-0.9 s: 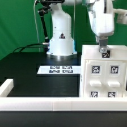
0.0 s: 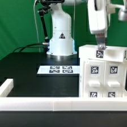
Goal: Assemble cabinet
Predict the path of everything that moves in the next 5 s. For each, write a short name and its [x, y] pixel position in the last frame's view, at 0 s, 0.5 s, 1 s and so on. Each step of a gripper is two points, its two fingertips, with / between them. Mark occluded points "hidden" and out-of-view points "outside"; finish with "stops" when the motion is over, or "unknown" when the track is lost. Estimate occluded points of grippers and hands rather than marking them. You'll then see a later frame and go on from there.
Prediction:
gripper: [104, 44]/[103, 49] [105, 40]/[108, 43] [100, 40]/[122, 42] [96, 41]/[126, 41] [96, 43]/[126, 40] [97, 44]/[122, 41] [102, 47]/[118, 43] [98, 52]/[114, 47] [99, 53]/[111, 50] [97, 53]/[112, 50] [95, 52]/[115, 51]

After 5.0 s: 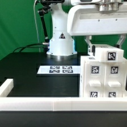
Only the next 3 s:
white cabinet top with markers: [106, 53] [103, 53] [104, 53] [104, 53] [104, 53] [102, 53] [102, 53]
gripper: [95, 52]/[115, 51] [93, 52]/[115, 52] [94, 51]/[113, 52] [97, 51]/[109, 52] [102, 50]/[104, 52] [105, 49]/[103, 52] [109, 46]/[109, 48]

